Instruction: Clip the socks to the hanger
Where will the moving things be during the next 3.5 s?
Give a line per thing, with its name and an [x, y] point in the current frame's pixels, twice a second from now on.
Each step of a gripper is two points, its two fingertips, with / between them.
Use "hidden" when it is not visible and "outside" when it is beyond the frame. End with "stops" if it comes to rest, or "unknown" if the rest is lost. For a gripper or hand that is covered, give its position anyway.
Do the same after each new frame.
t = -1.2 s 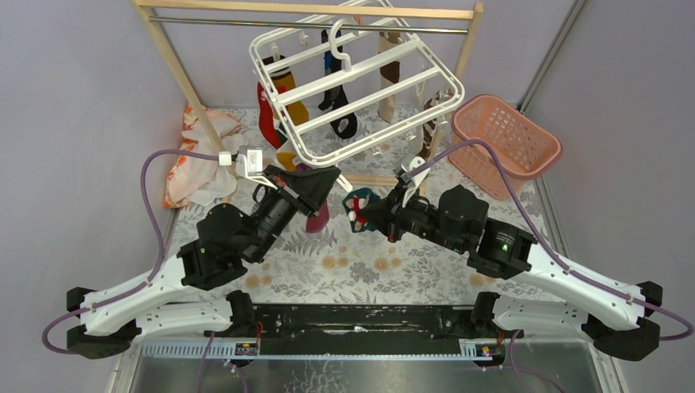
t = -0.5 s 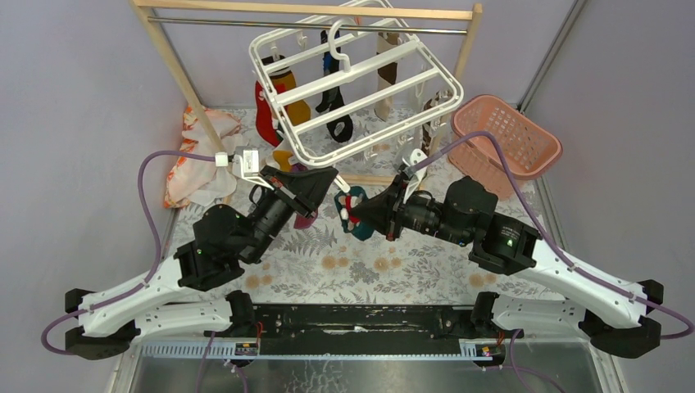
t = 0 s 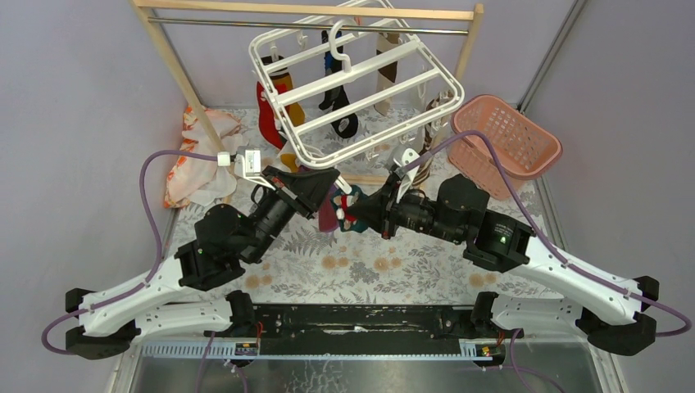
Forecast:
dark green Christmas sock: [351, 210] [355, 200] [358, 198] [364, 202] [358, 192] [350, 182] stops
white clothes clip: [341, 182] [342, 185] [345, 185] [349, 176] [350, 162] stops
left gripper: [339, 170]/[332, 180] [339, 172]/[333, 181] [344, 175]/[339, 186] [351, 183]/[347, 192] [347, 189]/[344, 196] [329, 191]/[325, 204] [305, 194]/[301, 218] [297, 196]/[292, 225]
right gripper: [346, 208]/[349, 213] [351, 200]/[353, 204] [352, 197]/[354, 202] [355, 193]/[357, 198] [363, 187]/[383, 178] [393, 185]/[419, 176] [438, 185]/[444, 203] [457, 190]/[454, 222]

